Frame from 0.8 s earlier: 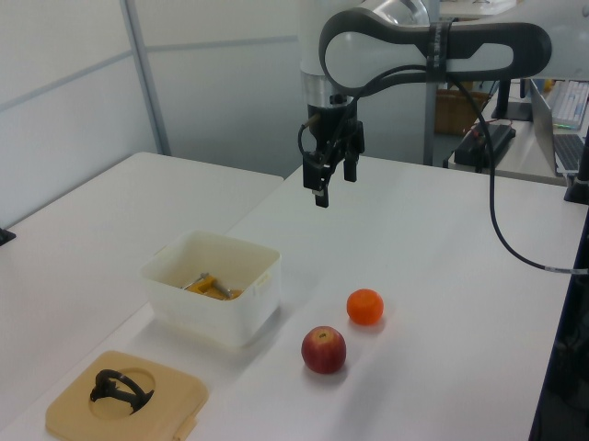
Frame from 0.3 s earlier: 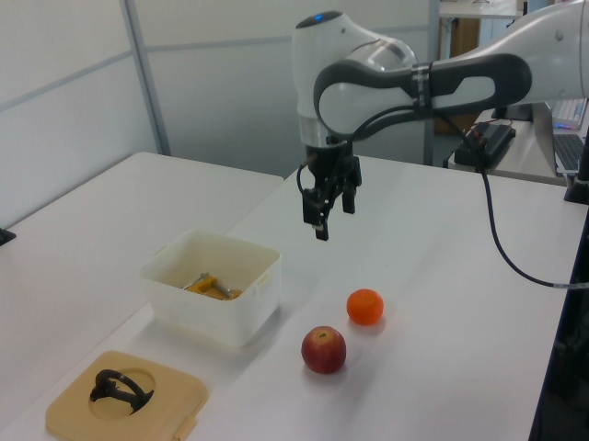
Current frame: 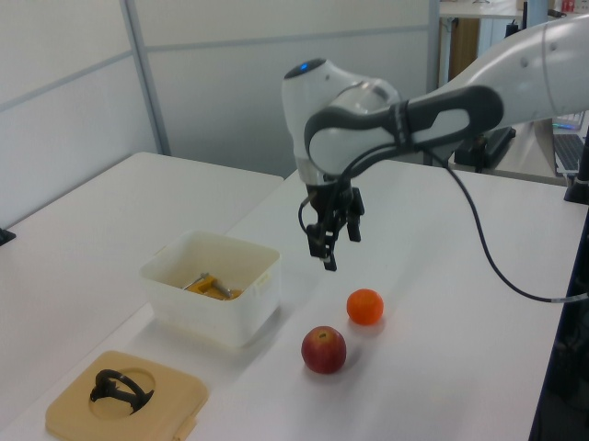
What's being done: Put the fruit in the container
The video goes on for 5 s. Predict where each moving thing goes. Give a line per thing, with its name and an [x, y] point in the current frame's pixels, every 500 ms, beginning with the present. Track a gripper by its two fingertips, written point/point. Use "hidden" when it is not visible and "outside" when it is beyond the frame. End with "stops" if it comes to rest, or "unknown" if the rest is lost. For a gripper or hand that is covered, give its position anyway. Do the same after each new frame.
orange: [365, 307] [365, 307] [367, 300] [339, 258] [275, 230] [244, 267] [243, 293] stops
red apple: [324, 350] [324, 350] [324, 350] [324, 350] [324, 350] [324, 350] [324, 350] [324, 350] [322, 348] [312, 333] [270, 277]
gripper: [354, 241]/[331, 267] [363, 273]/[345, 304] [378, 292]/[363, 322] [354, 245]/[337, 268] [287, 218]/[268, 238] [245, 239]/[224, 260] [287, 243]/[259, 270] [326, 303]/[306, 338] [332, 331]/[314, 366] [327, 326]/[310, 357] [284, 259]/[264, 287]

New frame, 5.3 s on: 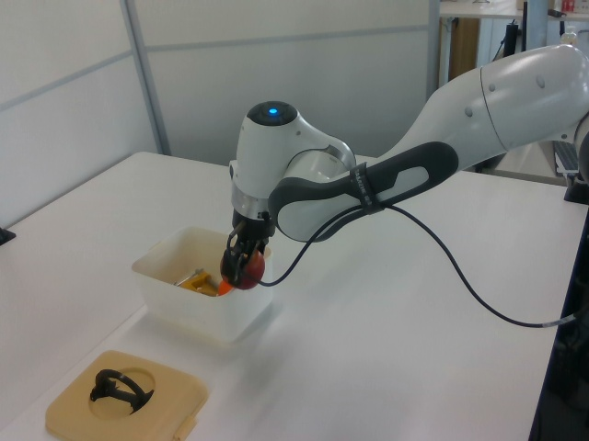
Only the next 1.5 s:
red apple: [243, 267] [240, 233] [216, 269] [168, 283]
gripper: [256, 258]/[235, 283] [255, 226]/[231, 248] [248, 233]/[221, 257] [292, 215]/[263, 241]

